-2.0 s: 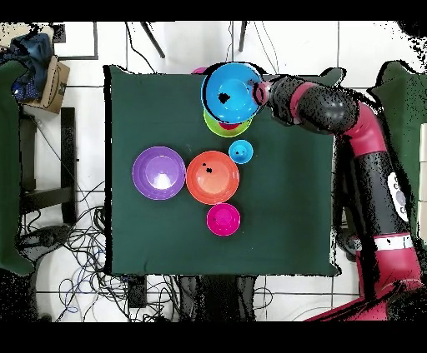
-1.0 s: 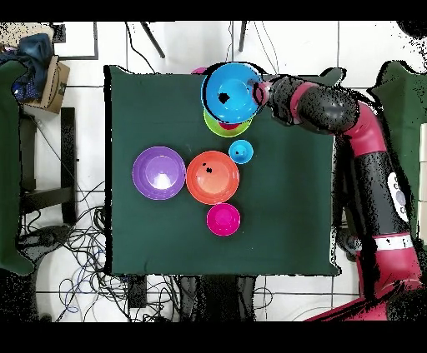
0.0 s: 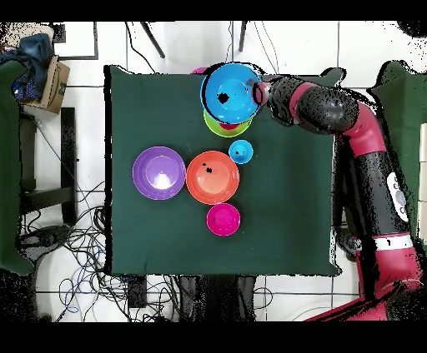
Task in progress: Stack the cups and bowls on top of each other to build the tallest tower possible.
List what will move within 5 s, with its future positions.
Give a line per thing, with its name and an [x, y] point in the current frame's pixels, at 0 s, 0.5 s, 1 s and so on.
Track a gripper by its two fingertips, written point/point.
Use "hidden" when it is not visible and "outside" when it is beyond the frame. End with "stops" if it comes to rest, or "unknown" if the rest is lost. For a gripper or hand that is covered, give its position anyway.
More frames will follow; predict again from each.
large blue bowl: [231, 94] [231, 94] [232, 94] [237, 96] [239, 96] [238, 95] [238, 96] [237, 95] [239, 96] [238, 96] [246, 91]
gripper: [252, 78]/[252, 78] [252, 78]/[252, 78] [251, 79]/[253, 78] [245, 79]/[256, 76] [244, 79]/[255, 76] [246, 79]/[253, 77] [250, 78]/[250, 78] [248, 78]/[248, 78] [234, 73]/[234, 73] [208, 75]/[208, 75] [201, 94]/[201, 94]

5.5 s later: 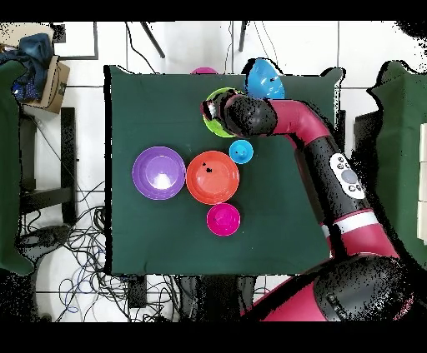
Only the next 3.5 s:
gripper: [209, 98]/[211, 97] [204, 94]/[215, 88] [208, 89]/[220, 84] [224, 101]/[236, 97] [235, 101]/[247, 97] stops

